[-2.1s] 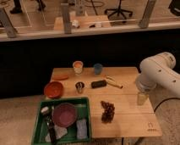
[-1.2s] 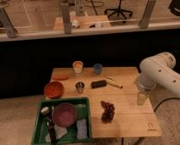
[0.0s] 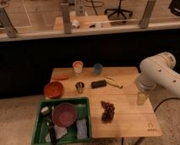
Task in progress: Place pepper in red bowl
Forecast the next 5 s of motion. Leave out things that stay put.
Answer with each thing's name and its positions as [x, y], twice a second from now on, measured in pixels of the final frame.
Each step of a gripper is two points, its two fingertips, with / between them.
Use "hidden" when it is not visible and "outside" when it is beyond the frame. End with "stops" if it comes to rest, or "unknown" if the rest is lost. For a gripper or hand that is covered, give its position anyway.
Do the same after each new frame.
robot's right gripper: [139, 104]/[134, 84] [130, 94]/[124, 75] [118, 86]/[110, 68] [118, 86]/[110, 68] [114, 83]/[106, 66] [104, 76]/[95, 61] [96, 73]/[86, 60] [96, 73]/[86, 60] [87, 72]/[78, 58] [83, 72]/[75, 58] [79, 76]/[71, 62]

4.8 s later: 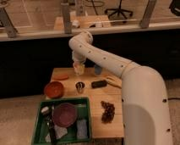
red-orange chili pepper: [60, 78] [60, 78] [60, 78] [60, 78] [60, 78] [60, 78] [60, 78] [61, 80] [63, 82] [66, 77] [66, 74]
robot's right gripper: [81, 74]/[73, 60] [75, 79]/[67, 66] [71, 81]/[63, 68] [69, 82]/[62, 69] [66, 84]/[60, 71] [66, 86]/[60, 74] [66, 87]/[60, 77] [65, 84]/[63, 80] [66, 83]/[65, 81] [68, 77]/[67, 75] [70, 75]/[69, 72]

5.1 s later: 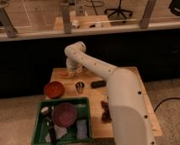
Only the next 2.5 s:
red-orange chili pepper: [66, 74] [60, 80] [51, 83] [49, 86] [50, 90] [51, 93]
robot's right gripper: [70, 75]/[69, 73] [64, 80]/[63, 78] [57, 82]/[55, 80] [57, 89]/[50, 79] [60, 91]/[48, 78] [61, 91]/[49, 78]

